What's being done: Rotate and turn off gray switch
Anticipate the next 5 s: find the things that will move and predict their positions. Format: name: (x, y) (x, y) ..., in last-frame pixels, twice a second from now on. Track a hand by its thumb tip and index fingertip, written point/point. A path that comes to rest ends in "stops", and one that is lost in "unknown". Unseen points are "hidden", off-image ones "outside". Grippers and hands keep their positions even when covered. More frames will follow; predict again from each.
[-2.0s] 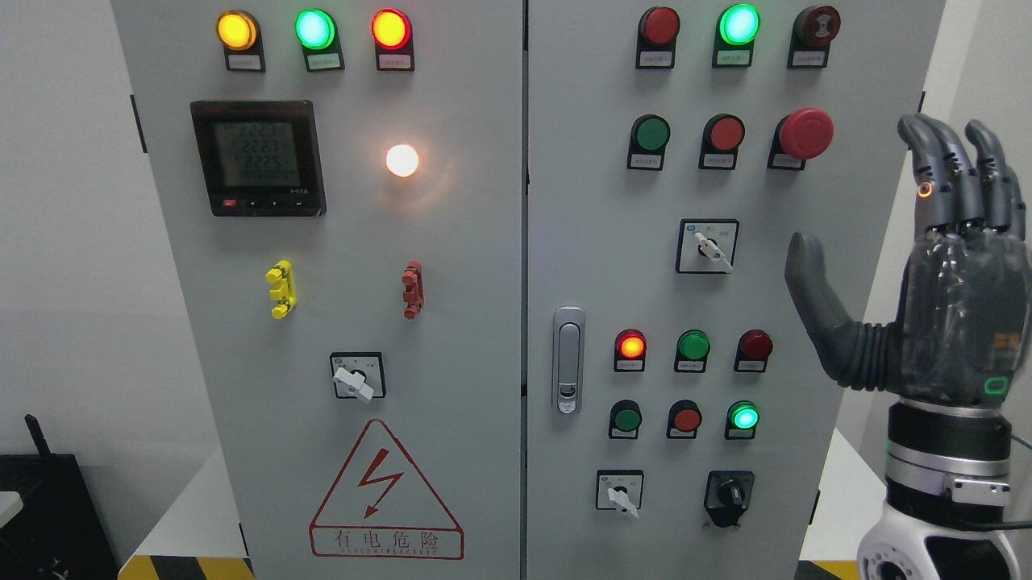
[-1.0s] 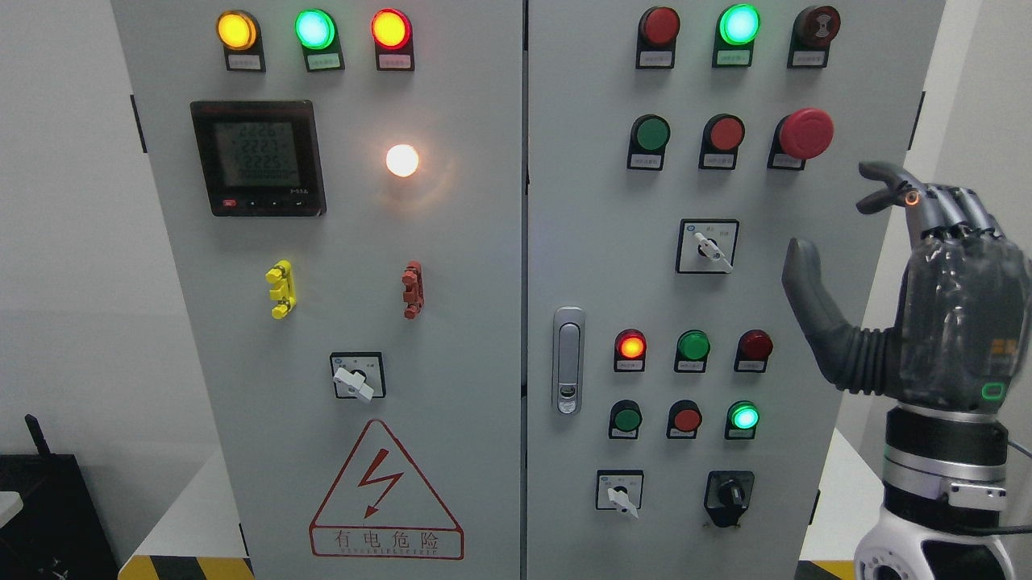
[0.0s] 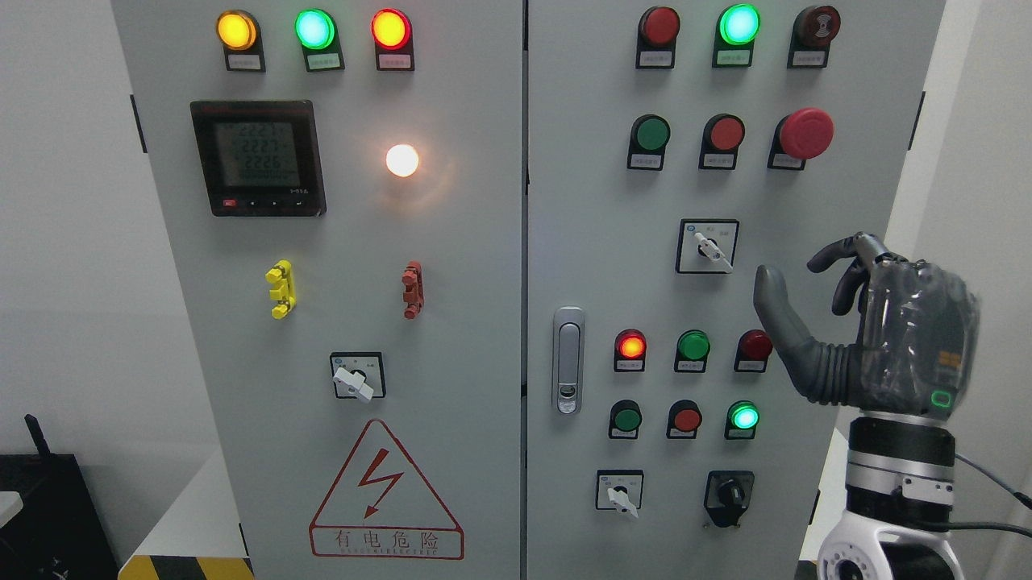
gray five-fingered robot hand: (766, 269)/(811, 266) (733, 261)/(780, 264) (712, 251)/(759, 266) (700, 258)/(747, 272) (695, 251)/(739, 267) (685, 253)/(735, 266) (682, 250)/(732, 263) (682, 248)/(734, 263) (684, 243)/(731, 259) stops

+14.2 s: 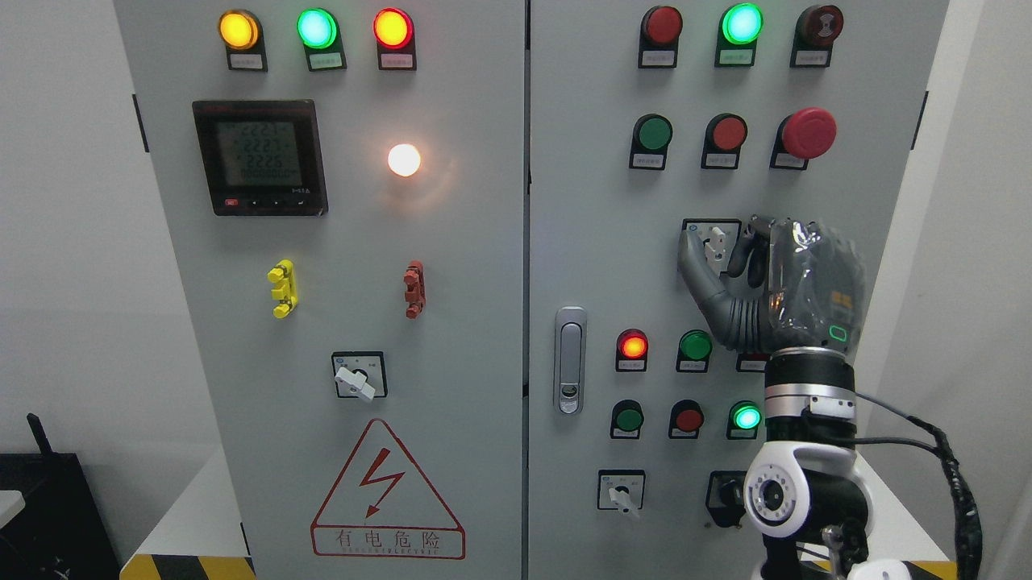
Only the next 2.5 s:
gray five-fingered robot hand: (687, 232)/(732, 271) (692, 234)/(739, 271) (695, 250)/(742, 269) (696, 289)/(739, 265) (712, 310)/(769, 232) (726, 322)/(803, 219)

